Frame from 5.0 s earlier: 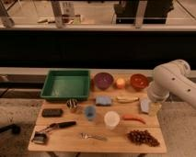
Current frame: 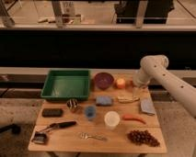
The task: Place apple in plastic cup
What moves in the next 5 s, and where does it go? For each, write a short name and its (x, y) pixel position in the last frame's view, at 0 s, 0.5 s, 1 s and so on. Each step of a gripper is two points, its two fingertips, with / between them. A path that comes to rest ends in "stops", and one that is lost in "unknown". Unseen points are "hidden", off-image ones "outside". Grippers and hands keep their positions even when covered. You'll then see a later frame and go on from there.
robot's right gripper: (133, 97)/(128, 79) (132, 96)/(127, 79) (128, 97)/(123, 80) (127, 96)/(121, 79) (126, 93)/(120, 77) (123, 92)/(118, 76) (121, 89)/(116, 74) (123, 88)/(119, 73) (123, 88)/(119, 73) (122, 87)/(118, 72) (121, 88)/(117, 73)

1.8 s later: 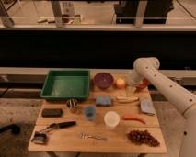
robot's right gripper: (127, 95)/(121, 78) (124, 93)/(119, 76) (122, 91)/(117, 75) (122, 88)/(118, 73) (123, 88)/(120, 73) (122, 87)/(119, 72) (121, 87)/(118, 72) (121, 87)/(117, 74) (120, 86)/(117, 76) (118, 82)/(118, 80) (118, 81)/(118, 80)

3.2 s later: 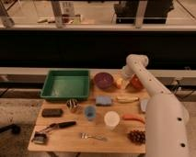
red-yellow apple: (120, 83) (119, 84) (119, 84) (118, 84) (117, 84) (117, 84) (116, 84) (115, 84) (115, 84) stops
robot's right gripper: (121, 88)/(117, 73) (120, 86)/(117, 75) (119, 84)/(117, 78) (118, 81)/(118, 80) (118, 81)/(118, 80) (119, 81)/(118, 78) (119, 79)/(119, 78) (118, 79)/(118, 78) (118, 79)/(118, 78) (118, 81)/(117, 80) (113, 83)/(112, 82)

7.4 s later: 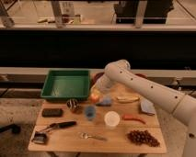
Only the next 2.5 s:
red-yellow apple: (95, 97) (94, 97) (93, 97) (93, 98) (92, 100) (91, 101)
robot's right gripper: (95, 95)/(94, 94) (93, 96)/(91, 95) (94, 94)/(92, 93) (93, 95)/(92, 94) (92, 98)/(91, 97) (90, 101)/(89, 100)

